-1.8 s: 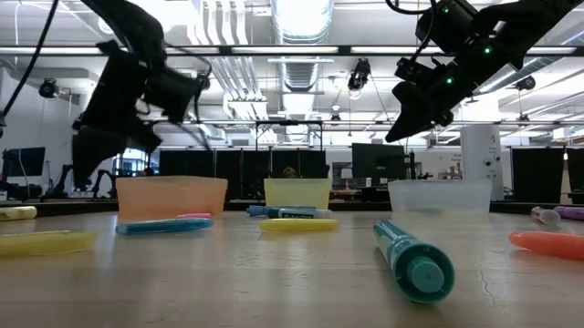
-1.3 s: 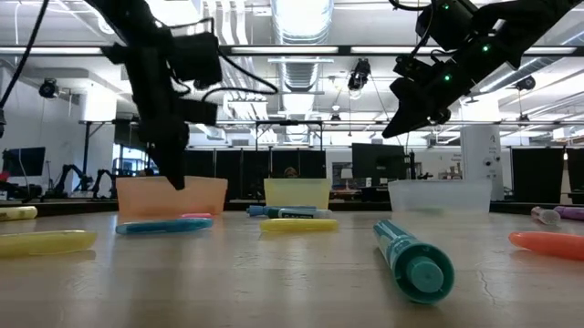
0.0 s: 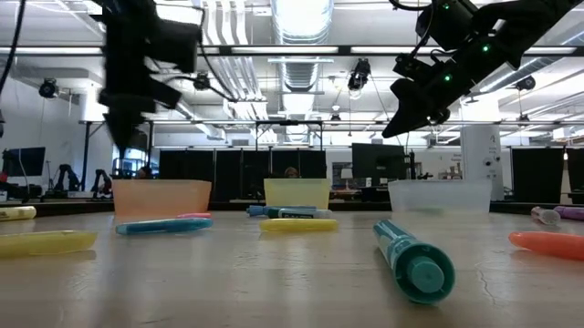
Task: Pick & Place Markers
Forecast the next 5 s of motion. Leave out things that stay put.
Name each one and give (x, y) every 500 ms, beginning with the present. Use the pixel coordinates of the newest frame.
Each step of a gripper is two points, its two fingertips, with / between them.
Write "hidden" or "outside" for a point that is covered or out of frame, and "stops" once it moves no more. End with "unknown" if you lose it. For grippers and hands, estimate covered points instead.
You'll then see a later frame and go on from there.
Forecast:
robot's left gripper: (119, 153)/(119, 153) (45, 167)/(45, 167) (3, 199)/(5, 206) outside outside (6, 190)/(1, 192) (21, 202)/(17, 204) (50, 188)/(49, 190) (39, 176)/(39, 178) (37, 195)/(35, 198) (6, 204)/(8, 209)

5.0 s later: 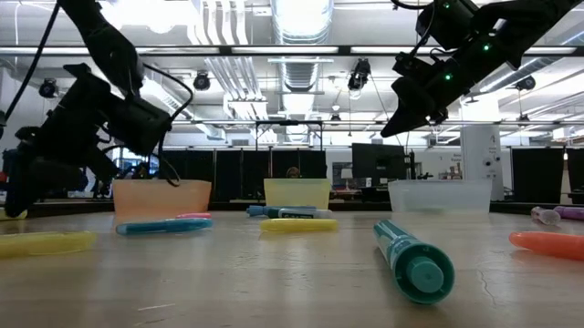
pale yellow marker: (10, 214) (15, 214) (12, 213) (115, 190) (219, 168) (262, 168) (296, 169) hidden hidden hidden hidden
yellow highlighter: (298, 225) (298, 225) (298, 225) (298, 225) (298, 225) (298, 225) (298, 225) (298, 225) (298, 225) (298, 225) (312, 225)
robot's left gripper: (6, 204)/(8, 209) (11, 199)/(13, 205) outside/(1, 213) (64, 213)/(66, 216) (231, 158)/(233, 156) (281, 122)/(283, 119) (294, 155)/(298, 151) (272, 120)/(274, 117) (218, 106)/(218, 106) (209, 115)/(209, 115) (208, 119)/(208, 119)
robot's right gripper: (382, 137)/(382, 137) (382, 137)/(382, 137) (382, 137)/(382, 137) (382, 137)/(382, 137) (381, 136)/(382, 136) (378, 132)/(379, 132) (379, 134)/(380, 134) (376, 133)/(376, 133) (335, 112)/(335, 113) (308, 191)/(308, 192) (302, 231)/(301, 229)

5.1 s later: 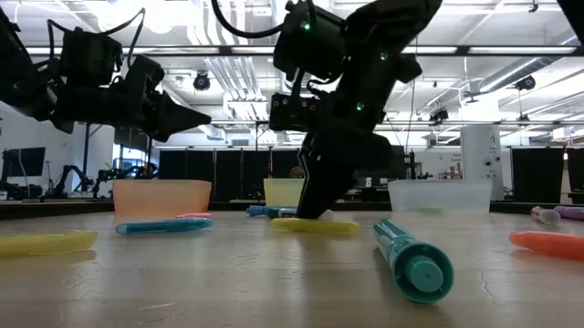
yellow highlighter: (315, 225) (317, 219) (328, 195) (375, 163) (417, 192) (431, 210) stops
robot's right gripper: (301, 227)/(300, 226) (317, 204)/(318, 204) (328, 226)/(327, 225) (381, 155)/(381, 154) (428, 187)/(429, 186) (434, 181)/(438, 178) (439, 155)/(439, 155) (529, 169)/(531, 169) outside outside (565, 198)/(566, 197)

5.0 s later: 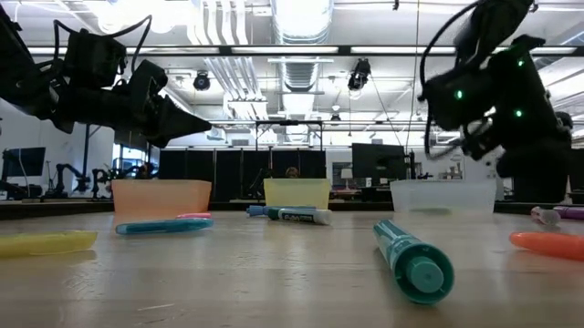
red Expo marker: (545, 216) (545, 216) (545, 216) (545, 216) (545, 216) (517, 215) (458, 214) (440, 216) (429, 215) (369, 162) (277, 72)
robot's left gripper: (208, 126)/(208, 126) (208, 127)/(208, 127) (208, 127)/(208, 127) (208, 127)/(208, 127) (208, 127)/(208, 127) (208, 130)/(208, 130) (211, 100)/(210, 96) (210, 102)/(208, 97) (211, 104)/(209, 99) (212, 91)/(210, 87) (202, 44)/(197, 38)
robot's right gripper: (565, 198)/(566, 197) (546, 198)/(559, 195) (556, 198)/(573, 195) outside (537, 213)/(569, 208) (513, 222)/(528, 220) (407, 162)/(407, 162) (425, 188)/(432, 189) (430, 234)/(437, 232) (362, 164)/(365, 165) (270, 59)/(272, 63)

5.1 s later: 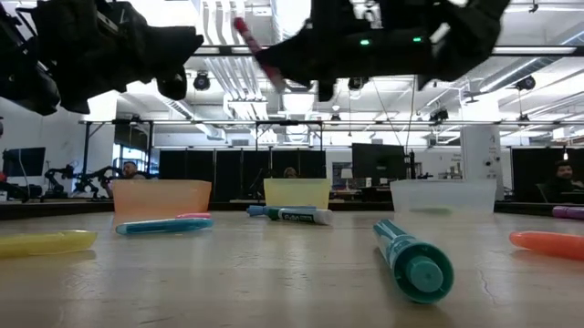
red Expo marker: (259, 55) (204, 35) (203, 49) (208, 73) (212, 83) (218, 115) (206, 141) (194, 167) (186, 176) (180, 173) (169, 184)
robot's left gripper: (202, 41)/(196, 34) (204, 36)/(198, 30) (204, 40)/(198, 34) (223, 65)/(219, 58) (231, 69)/(229, 65) (220, 121)/(222, 121) (199, 170)/(201, 172) (193, 177)/(194, 178) (189, 177)/(192, 180) (193, 149)/(194, 150) (182, 165)/(185, 168)
robot's right gripper: (254, 59)/(256, 63) (197, 42)/(200, 47) (192, 49)/(195, 54) (197, 82)/(200, 86) (197, 94)/(204, 101) (231, 128)/(236, 131) (233, 132)/(237, 134) (234, 134)/(238, 136) (234, 134)/(237, 135) (235, 135)/(237, 136) (238, 139)/(240, 139)

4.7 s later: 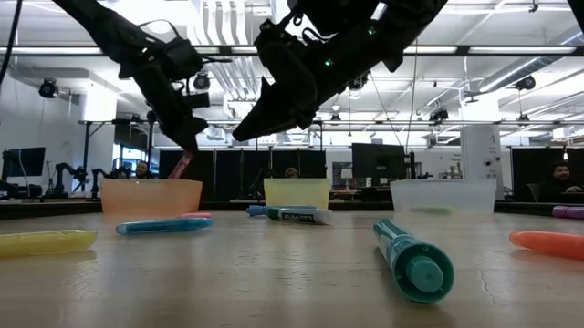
red Expo marker: (178, 171) (163, 192) (151, 209) stops
light orange marker: hidden hidden hidden hidden hidden hidden hidden hidden hidden (354, 120) (329, 131)
robot's left gripper: (190, 152)/(191, 153) (177, 170)/(181, 174) (199, 153)/(200, 154) (234, 115)/(234, 115) (237, 118)/(237, 118) (240, 127)/(240, 127) (240, 130)/(240, 130) (240, 130)/(240, 130) (240, 132)/(240, 132) (233, 135)/(233, 135) (231, 137)/(231, 137)
robot's right gripper: (236, 136)/(238, 137) (239, 140)/(241, 141) (244, 137)/(244, 138) (275, 97)/(275, 97) (331, 105)/(331, 106) (544, 139)/(545, 140) outside outside outside (403, 118)/(409, 121) (325, 134)/(329, 135)

